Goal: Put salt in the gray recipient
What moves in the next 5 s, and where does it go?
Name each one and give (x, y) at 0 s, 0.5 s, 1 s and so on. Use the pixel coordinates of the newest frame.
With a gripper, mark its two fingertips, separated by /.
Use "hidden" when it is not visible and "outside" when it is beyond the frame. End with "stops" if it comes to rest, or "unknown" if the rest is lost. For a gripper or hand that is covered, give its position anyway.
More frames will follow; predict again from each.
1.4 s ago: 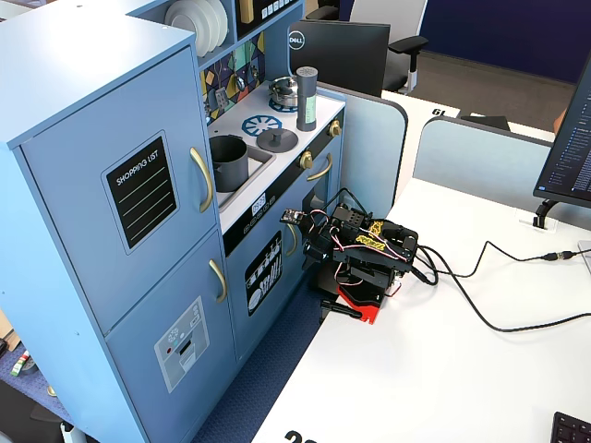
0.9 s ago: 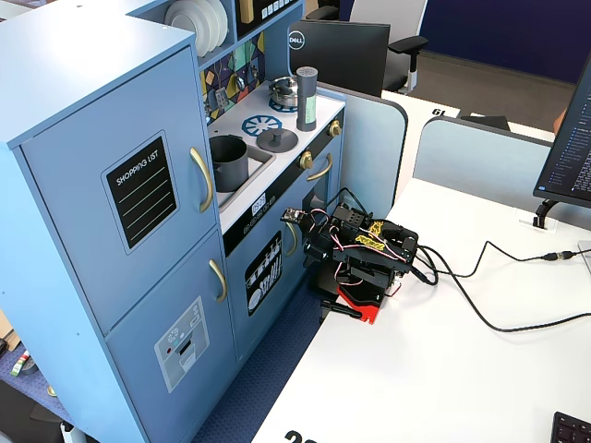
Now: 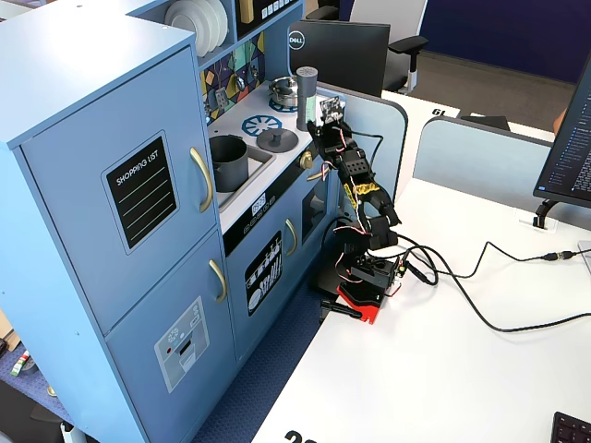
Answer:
gray salt shaker with green label: (307, 99) (307, 99) (307, 99) (305, 97) (304, 89) (289, 81) (250, 100) (230, 116) (226, 124) (223, 126) (221, 122)
black robot gripper: (308, 124)/(313, 122) (299, 112)/(313, 110) (290, 101)/(312, 98) (288, 94)/(311, 91) (291, 85)/(310, 84) (277, 73)/(295, 82) (239, 84)/(245, 107) (221, 94)/(215, 123) (220, 107)/(209, 132) (217, 110)/(206, 133) (212, 104)/(206, 130)

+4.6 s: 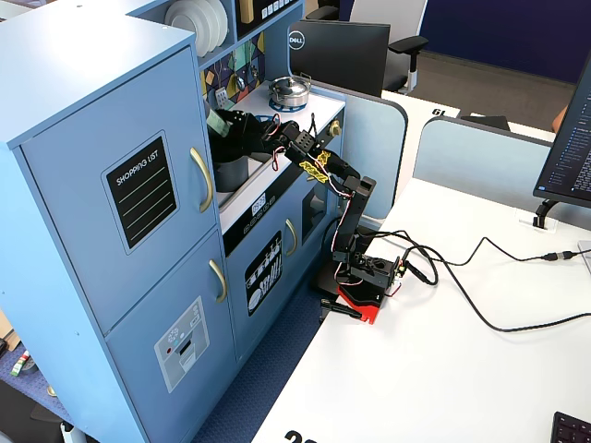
gray salt shaker with green label: (223, 126) (221, 121) (219, 116) (242, 90) (299, 78) (310, 87) (306, 93) (302, 98) (304, 99) stops
black robot gripper: (216, 110)/(206, 133) (211, 103)/(206, 129) (207, 96)/(206, 126) (232, 74)/(240, 98) (288, 74)/(305, 78) (295, 84)/(315, 82) (291, 90)/(312, 87) (287, 94)/(308, 91) (289, 97)/(310, 94) (288, 101)/(313, 98) (299, 159)/(310, 156)

